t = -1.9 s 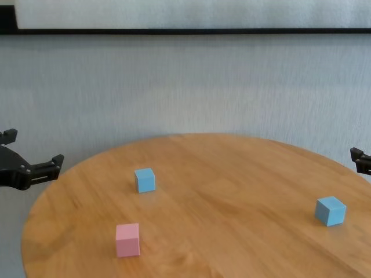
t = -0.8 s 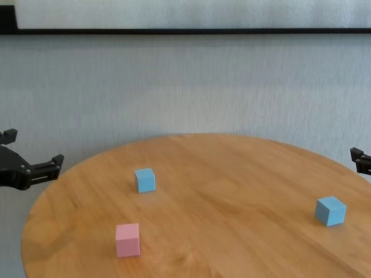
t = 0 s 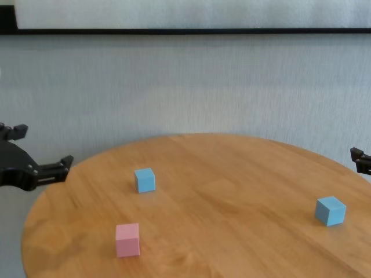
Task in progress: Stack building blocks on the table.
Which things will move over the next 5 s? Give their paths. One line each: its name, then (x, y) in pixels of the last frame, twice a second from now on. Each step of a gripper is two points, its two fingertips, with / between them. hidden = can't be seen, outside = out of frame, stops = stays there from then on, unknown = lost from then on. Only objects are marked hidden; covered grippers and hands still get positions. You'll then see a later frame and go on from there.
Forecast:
pink cube: (128, 240) (128, 240) (128, 240) (128, 240) (128, 240) (128, 240) (128, 240) (128, 240) (128, 240) (133, 234) (144, 217)
robot's left gripper: (23, 128)/(66, 155) (51, 146)/(92, 173) (81, 173)/(121, 198) (100, 192)/(140, 217) (109, 203)/(147, 229) (109, 208)/(147, 234) (111, 213)/(149, 238) (111, 217)/(148, 240) (114, 220)/(147, 240) (119, 222)/(143, 237) (122, 216)/(143, 229)

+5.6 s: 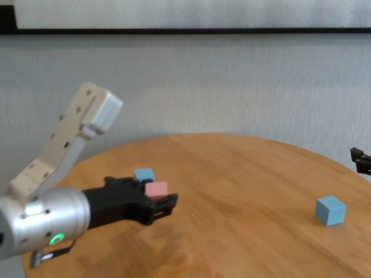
pink cube: (157, 197) (174, 203) (192, 209) (210, 215) (209, 218) stops
robot's left gripper: (147, 185)/(168, 198) (179, 180)/(199, 194) (197, 193)/(216, 208) (202, 199)/(221, 215) (200, 199)/(220, 216) (177, 168)/(207, 188) (111, 131)/(147, 153) (76, 130)/(114, 153) (81, 130)/(118, 153) (84, 130)/(121, 153) (85, 130)/(122, 152)
robot's right gripper: (351, 152)/outside (351, 152)/outside (351, 152)/outside (351, 152)/outside (351, 152)/outside (351, 152)/outside (351, 152)/outside (345, 161)/outside (332, 188)/outside (324, 198)/(366, 183) (317, 200)/(359, 190)

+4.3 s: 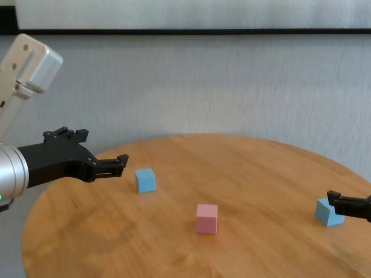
light blue cube: (330, 211) (330, 211) (330, 211) (330, 211) (330, 211) (330, 211) (329, 211) (327, 210) (324, 210) (310, 204) (271, 196)
robot's right gripper: (326, 196)/(367, 180) (320, 199)/(362, 188) (312, 201)/(353, 192) (305, 203)/(346, 193) (304, 207)/(345, 197) (304, 212)/(345, 201) (302, 213)/(344, 203) (304, 208)/(339, 201) (309, 205)/(330, 201) (297, 198)/(312, 194) (254, 192)/(269, 187)

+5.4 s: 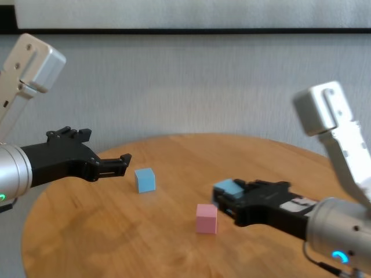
light blue cube: (228, 194) (218, 194) (207, 193) (200, 193) (199, 192) (198, 191) (198, 190) (197, 190) (198, 190) (199, 191) (201, 191)
robot's right gripper: (217, 193)/(232, 188) (197, 195)/(212, 189) (191, 192)/(205, 186) (188, 189)/(202, 183) (186, 188)/(200, 182) (184, 187)/(198, 181) (183, 186)/(197, 180) (183, 185)/(197, 179) (184, 185)/(198, 180) stops

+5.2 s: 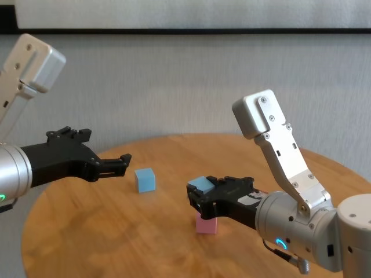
light blue cube: (201, 192) (204, 194) (206, 196) (208, 198) stops
robot's left gripper: (86, 130)/(123, 152) (86, 130)/(123, 152) (86, 130)/(123, 152) (86, 130)/(123, 152) (86, 130)/(123, 152) (86, 130)/(123, 152) (86, 130)/(123, 152) (86, 131)/(123, 154) (83, 140)/(119, 161) (74, 147)/(109, 164) (78, 150)/(113, 166)
robot's right gripper: (186, 188)/(201, 182) (190, 192)/(204, 186) (192, 195)/(206, 189) (192, 196)/(207, 190) (189, 194)/(213, 184) (192, 169)/(230, 157) (236, 130)/(276, 126) (271, 125)/(312, 120) (273, 126)/(313, 121) (270, 126)/(311, 121) (269, 126)/(310, 121)

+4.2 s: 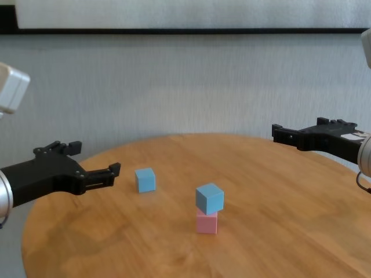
robot's left gripper: (79, 143)/(115, 163) (74, 149)/(109, 166) (85, 150)/(120, 165) (100, 153)/(134, 167) (107, 161)/(139, 176) (113, 164)/(146, 179) (119, 164)/(151, 178) (119, 165)/(152, 180) (121, 168)/(153, 182) stops

